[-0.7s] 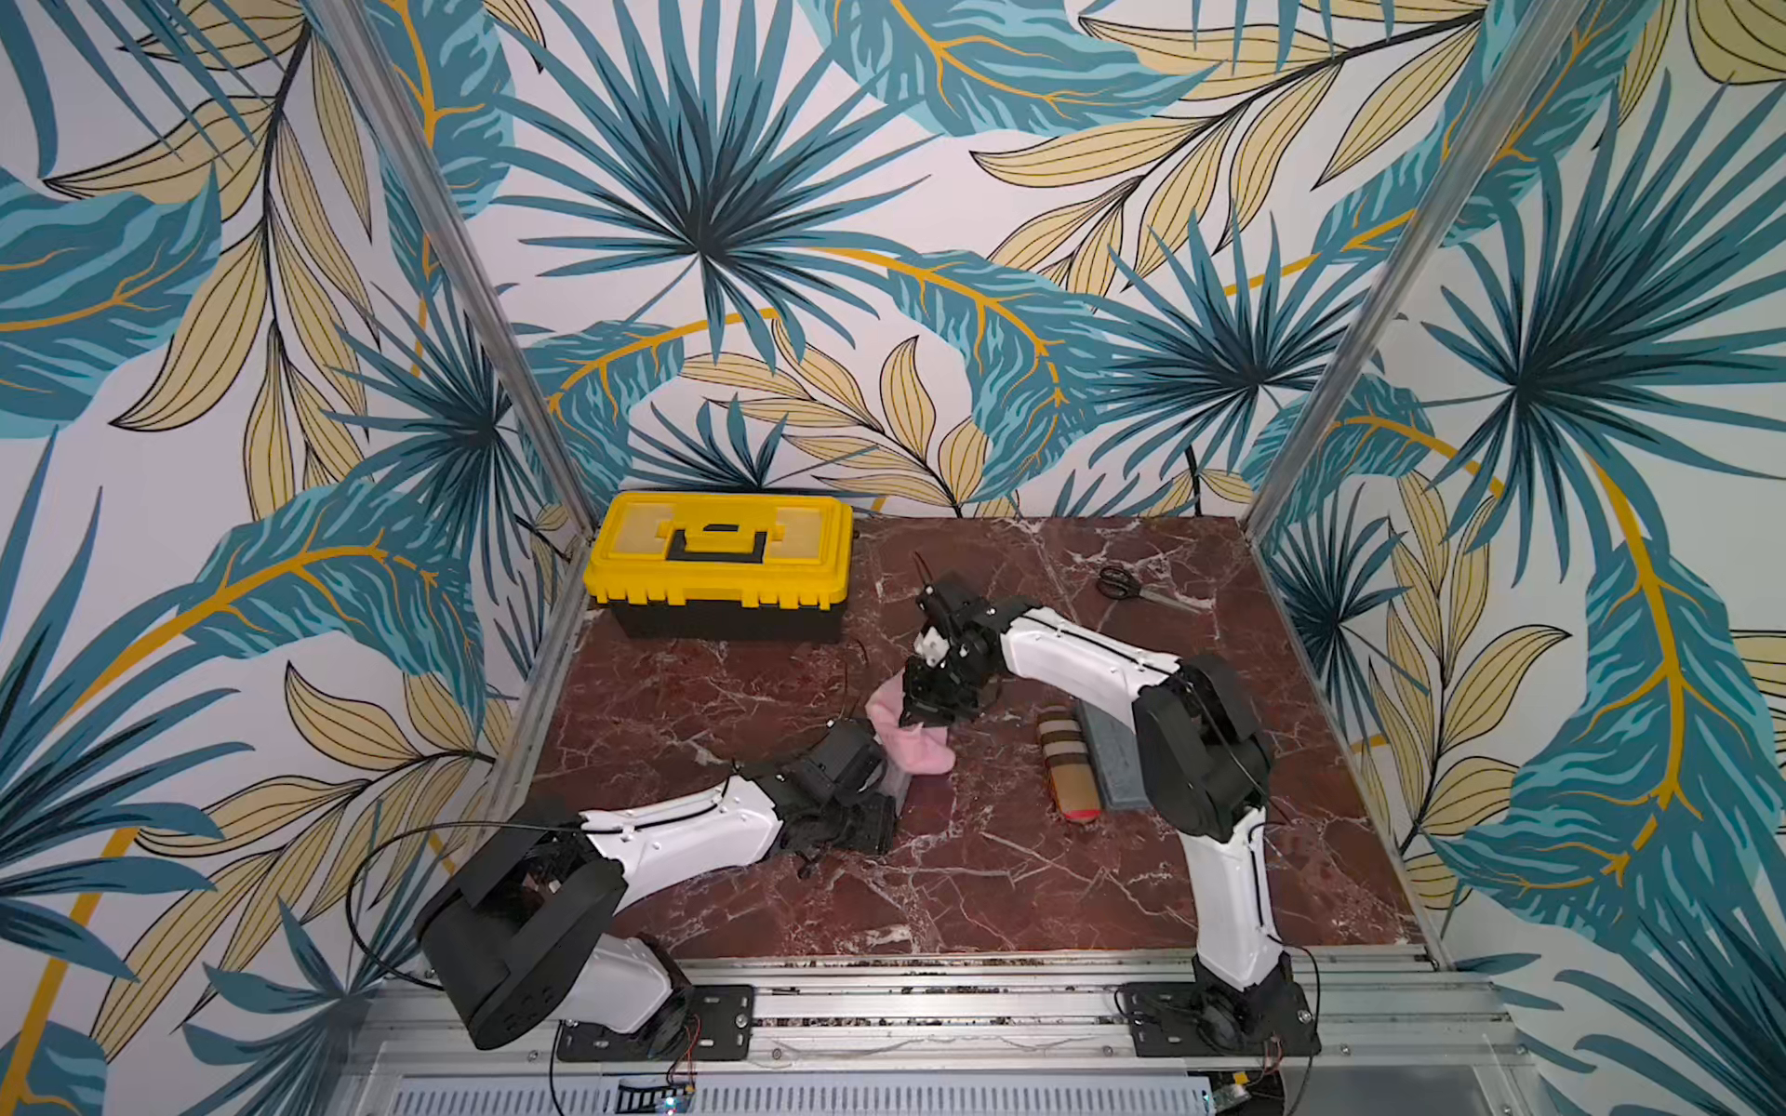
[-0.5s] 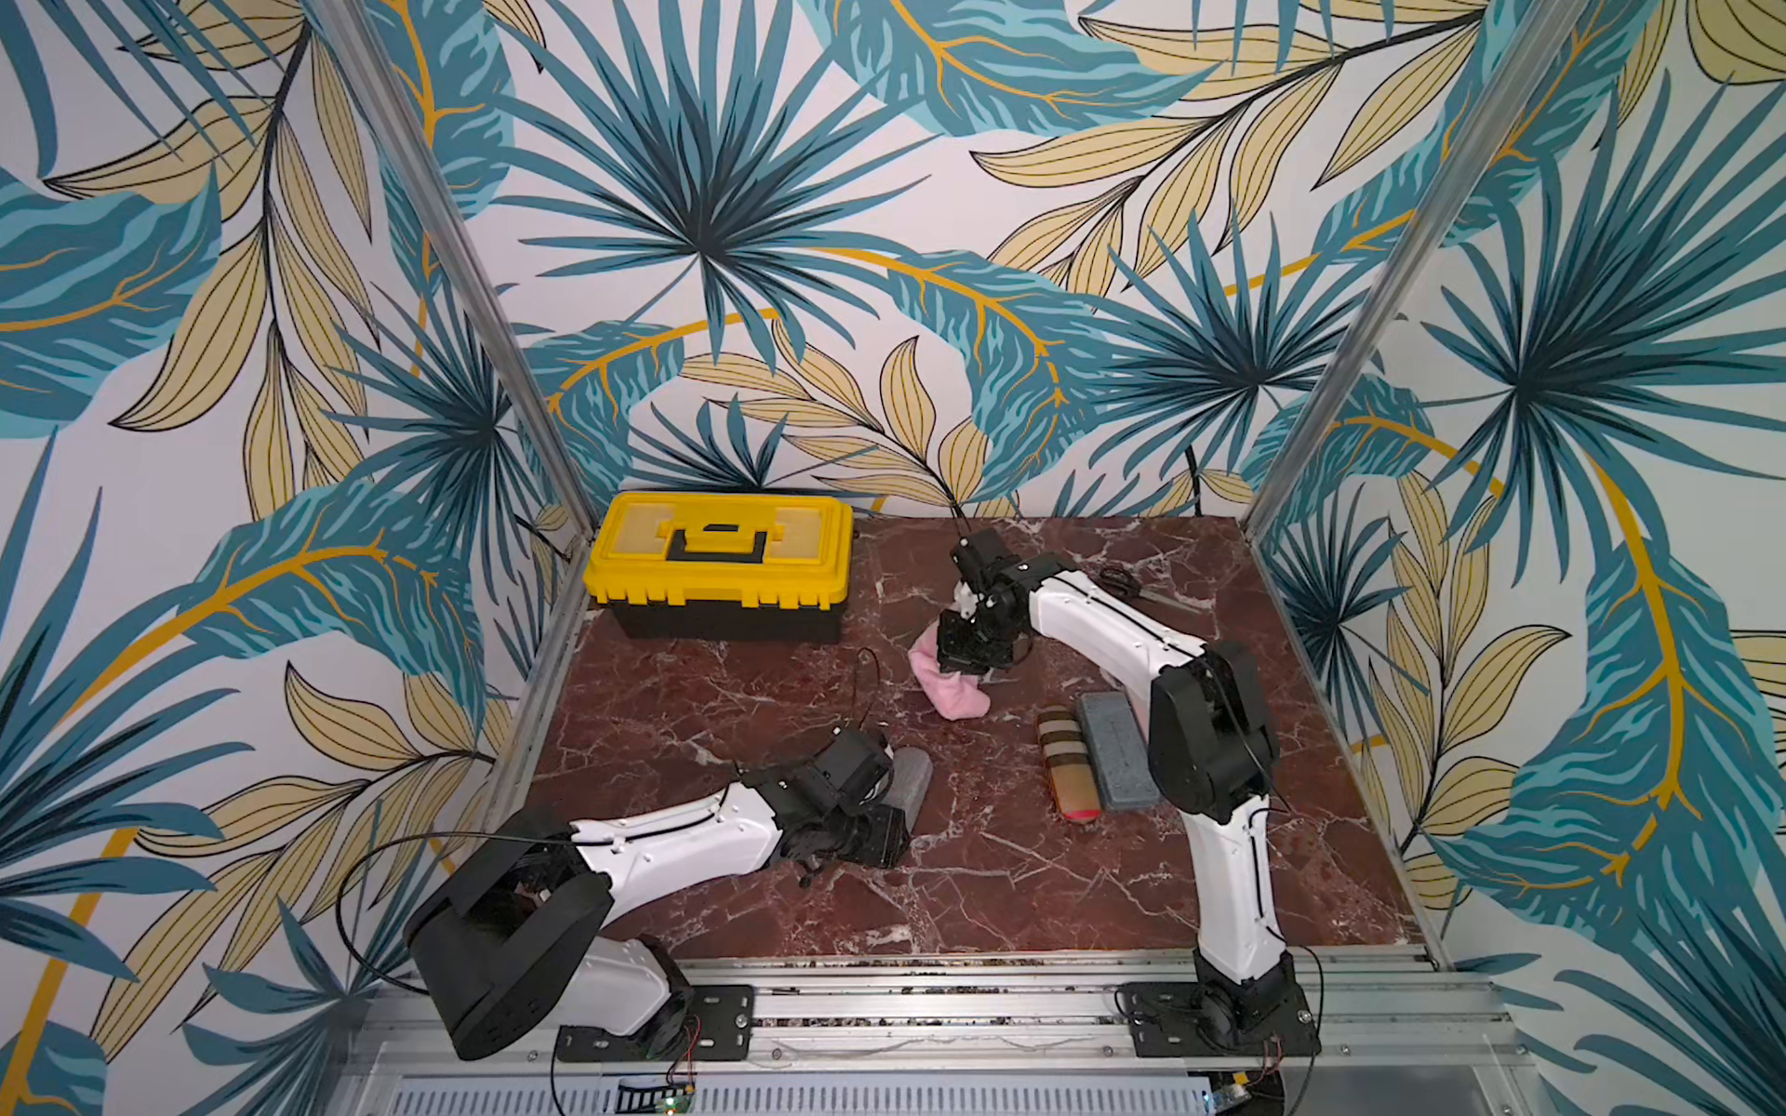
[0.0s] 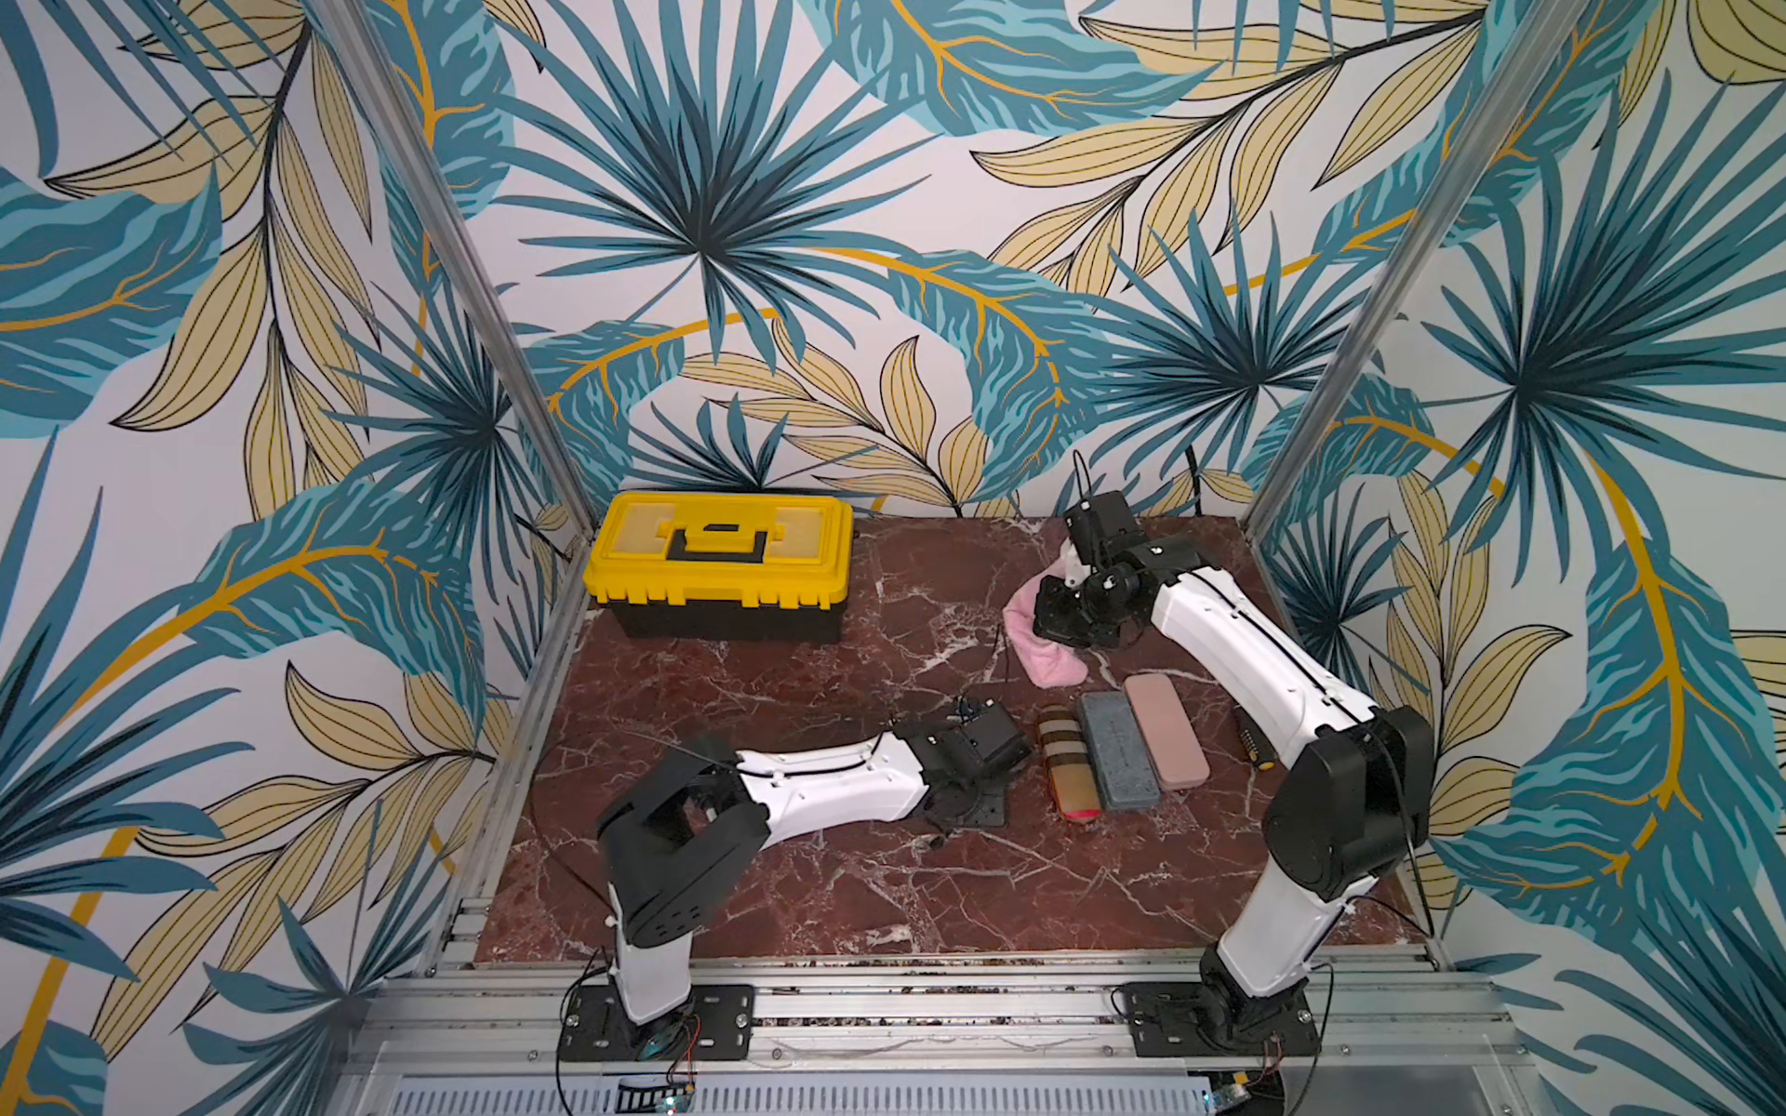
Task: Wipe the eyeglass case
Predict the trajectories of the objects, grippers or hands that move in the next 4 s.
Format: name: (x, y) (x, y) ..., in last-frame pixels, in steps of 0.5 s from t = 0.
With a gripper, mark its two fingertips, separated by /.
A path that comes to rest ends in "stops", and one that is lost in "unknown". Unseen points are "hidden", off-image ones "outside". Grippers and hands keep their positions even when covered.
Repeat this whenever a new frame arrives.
pink cloth: (1044, 631) (1033, 646) (1025, 653) (1015, 656) (989, 657) (983, 649) stops
robot's left gripper: (954, 802)/(998, 804) (953, 805)/(1016, 808) (945, 755)/(1011, 759) (1005, 657)/(1025, 661) (963, 669)/(977, 668) (958, 661)/(979, 657) (952, 612)/(992, 607) (779, 634)/(850, 656) (679, 669)/(748, 669)
robot's right gripper: (1040, 631)/(1044, 632) (1033, 618)/(1044, 622) (1001, 612)/(1041, 627) (982, 619)/(1018, 639) (970, 640)/(1004, 663) (1016, 567)/(1056, 590) (1036, 627)/(1083, 646) (1117, 667)/(1187, 676) (1123, 659)/(1192, 666)

